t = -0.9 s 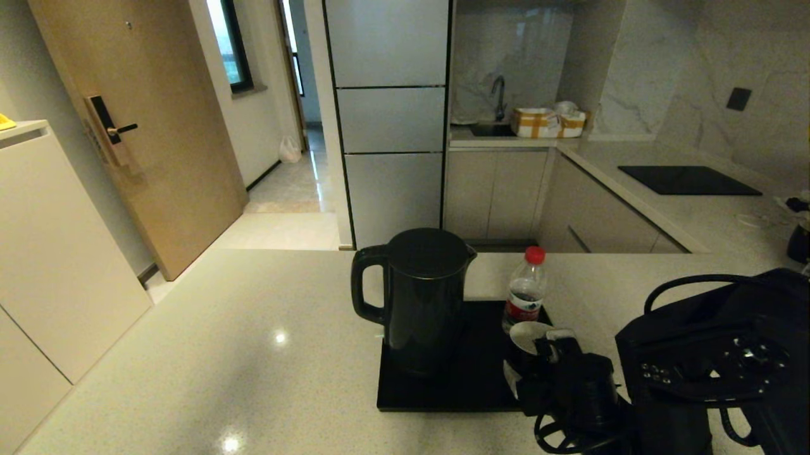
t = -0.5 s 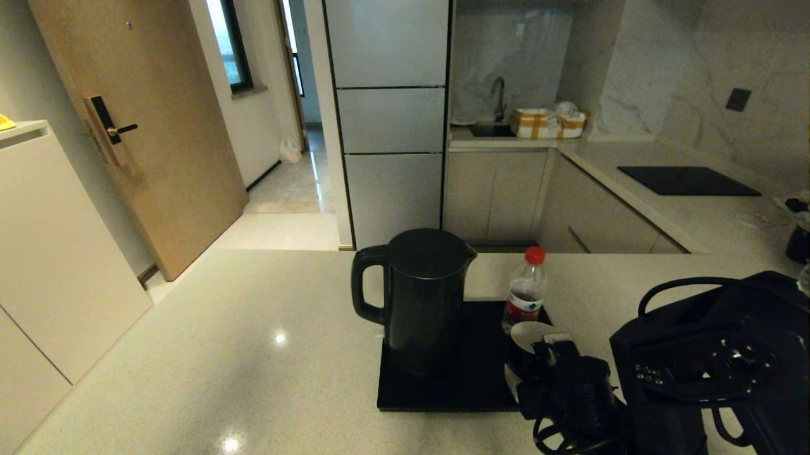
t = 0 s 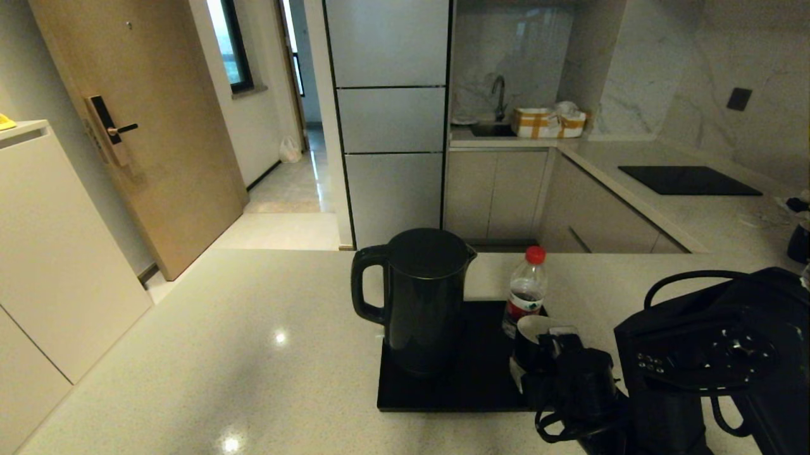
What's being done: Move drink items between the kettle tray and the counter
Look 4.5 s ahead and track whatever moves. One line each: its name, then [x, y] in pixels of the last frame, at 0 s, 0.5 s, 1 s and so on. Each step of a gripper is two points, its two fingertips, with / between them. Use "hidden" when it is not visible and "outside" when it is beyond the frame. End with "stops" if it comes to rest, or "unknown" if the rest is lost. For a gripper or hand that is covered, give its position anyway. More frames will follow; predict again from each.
robot's right gripper: [518, 365]/[559, 361] [519, 367]/[560, 362] [517, 373]/[563, 368] [515, 379]/[567, 372] [530, 388]/[587, 382] [553, 366]/[617, 362] [684, 275]/[740, 275] outside stops

